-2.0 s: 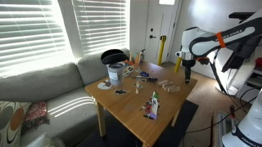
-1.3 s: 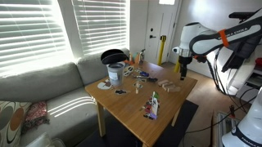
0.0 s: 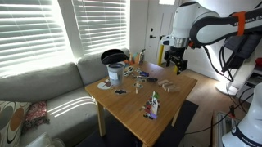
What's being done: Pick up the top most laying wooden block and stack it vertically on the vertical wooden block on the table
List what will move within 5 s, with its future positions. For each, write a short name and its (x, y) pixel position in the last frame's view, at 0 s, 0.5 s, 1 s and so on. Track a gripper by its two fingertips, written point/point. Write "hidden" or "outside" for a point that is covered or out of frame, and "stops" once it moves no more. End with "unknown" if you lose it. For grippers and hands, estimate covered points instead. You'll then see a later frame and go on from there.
light wooden block: (166, 88) (166, 88) (166, 88) (166, 88) (166, 88) (166, 88) (168, 89) (171, 91) stops
gripper: (168, 66)/(178, 73) (165, 70)/(172, 77) (160, 72)/(166, 80) (158, 75)/(164, 82) (158, 76)/(164, 83) (158, 75)/(164, 82) (161, 77)/(167, 84) (161, 76)/(168, 84) (163, 71)/(171, 78) (165, 72)/(173, 80) (164, 73)/(172, 81)

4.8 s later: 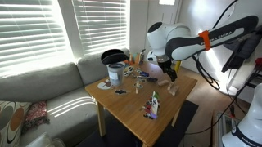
light wooden block: (163, 83) (163, 83) (163, 83) (163, 83) (163, 83) (163, 83) (163, 83) hidden hidden hidden (162, 74)
gripper: (165, 72)/(173, 80) (160, 76)/(167, 83) (161, 80)/(165, 86) (159, 81)/(163, 87) (160, 81)/(165, 86) (159, 80)/(165, 85) (157, 79)/(162, 83) (158, 79)/(164, 83) (159, 80)/(163, 84) (160, 80)/(162, 83) (160, 69)/(162, 72)

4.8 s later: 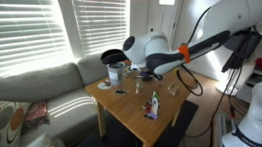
light wooden block: (161, 77) (164, 70) (167, 63) (169, 56) (155, 57) (150, 61) (146, 65) (144, 68) (142, 71) (139, 73) (140, 75)
gripper: (158, 76)/(161, 79) (167, 57)/(170, 59) (175, 48)/(176, 50) (169, 49)/(170, 51) (156, 49)/(156, 52) (153, 57)/(152, 60) (150, 58)/(149, 60) (146, 63)/(145, 65) (144, 65)/(143, 67) (141, 68)/(140, 71) (142, 69)/(141, 72)

